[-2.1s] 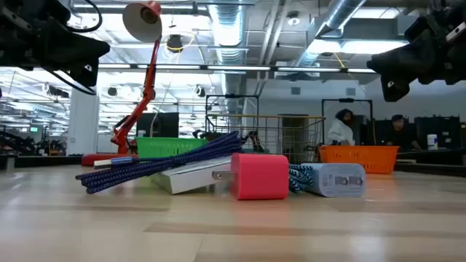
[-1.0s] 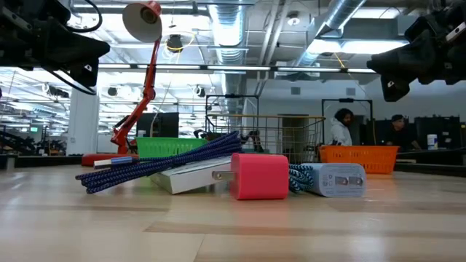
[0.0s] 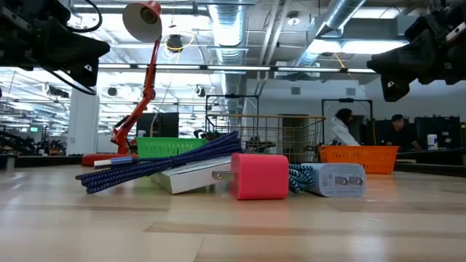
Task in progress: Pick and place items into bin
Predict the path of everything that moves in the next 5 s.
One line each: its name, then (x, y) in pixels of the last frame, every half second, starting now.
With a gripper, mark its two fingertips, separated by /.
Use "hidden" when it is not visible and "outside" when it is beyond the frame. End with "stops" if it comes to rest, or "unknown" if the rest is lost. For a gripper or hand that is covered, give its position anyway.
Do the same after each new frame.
robot's right gripper: (371, 61)/(367, 65) (371, 61)/(367, 65) (371, 61)/(367, 65) (371, 61)/(367, 65) (371, 61)/(367, 65) (370, 53)/(366, 58) (366, 33)/(362, 39) (349, 23)/(346, 29) (318, 98)/(316, 102) (313, 106)/(310, 111) (333, 128)/(320, 135)

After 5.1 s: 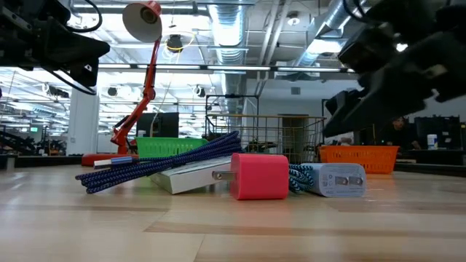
robot's right gripper: (344, 128)/(324, 136) (354, 136)/(322, 141) (339, 140)/(308, 145) (345, 145)/(314, 146) (355, 144)/(321, 147) (348, 144)/(318, 147) (343, 141)/(313, 141) (345, 149)/(315, 148) (345, 149)/(314, 147) (346, 162)/(317, 158) (358, 169)/(324, 165)

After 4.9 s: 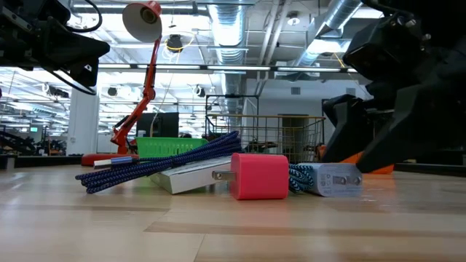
white wall charger: (331, 180) (331, 180) (331, 180) (329, 180) (328, 180) (328, 180) (320, 179) stops
pink wall charger: (258, 177) (258, 177) (258, 177) (258, 177) (258, 177) (258, 177) (250, 177) stops
robot's right gripper: (358, 169)/(324, 165) (357, 169)/(324, 165) (349, 158)/(317, 156) (343, 165)/(314, 161) (349, 166)/(318, 163) (349, 169)/(319, 165) (344, 168)/(323, 166) (344, 168)/(323, 165) (336, 156)/(303, 149) (337, 146)/(300, 143) (344, 143)/(301, 139)

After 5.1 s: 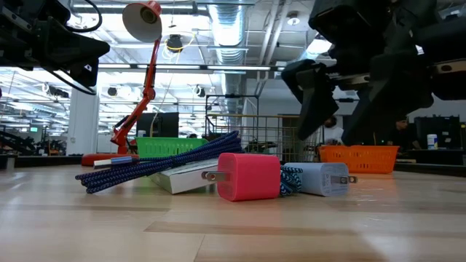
white wall charger: (317, 179) (317, 179) (303, 179) (296, 178) (299, 178) (294, 178) stops
pink wall charger: (248, 177) (248, 177) (218, 177) stops
navy braided cable: (162, 162) (162, 162) (140, 162) stops
teal braided cable: (277, 176) (277, 176) (252, 173) stops
flat white box: (201, 175) (201, 175) (194, 180) stops
robot's right gripper: (341, 143)/(299, 138) (328, 140)/(289, 135) (322, 169)/(279, 163) (316, 169)/(276, 162) (313, 149)/(276, 141) (313, 168)/(274, 160) (307, 168)/(271, 159) (305, 167)/(272, 161) (307, 167)/(275, 165) (307, 169)/(283, 168) (306, 169)/(283, 168)

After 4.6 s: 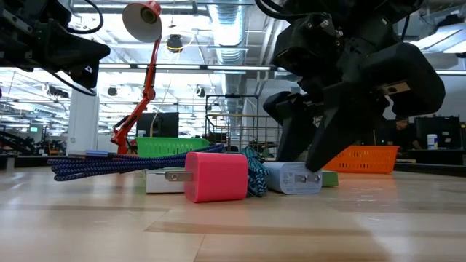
white wall charger: (292, 178) (291, 177) (309, 177) (322, 161) (334, 145) (346, 148) (352, 140) (351, 134) (348, 130) hidden hidden
robot's right gripper: (307, 169)/(283, 168) (305, 168)/(283, 168) (326, 163)/(301, 166) (345, 136)/(318, 141) (344, 135)/(324, 138) (357, 141)/(340, 141) (356, 138)/(345, 133) (354, 130)/(346, 123) (352, 129)/(345, 120) (352, 129)/(344, 119) (351, 126)/(341, 115)

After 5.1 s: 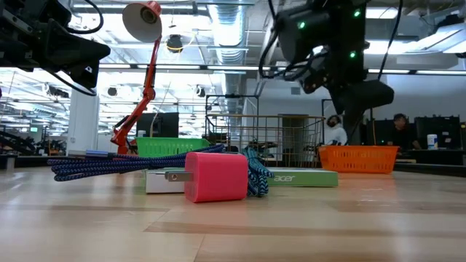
pink wall charger: (215, 177) (215, 177) (215, 177) (215, 177) (215, 177) (231, 177) (246, 165) (263, 141) (313, 119) (335, 113) (331, 95)
teal braided cable: (249, 172) (249, 172) (249, 172) (249, 172) (249, 172) (266, 172) (277, 172) stops
robot's right gripper: (350, 125)/(340, 115) (313, 126)/(300, 119) (254, 33)/(235, 44) (235, 105)/(214, 105) (233, 123)/(211, 119) (231, 194)/(209, 178) (226, 197)/(209, 183) (254, 156)/(234, 149) (330, 132)/(310, 127) (348, 125)/(331, 123) (336, 109)/(324, 110)

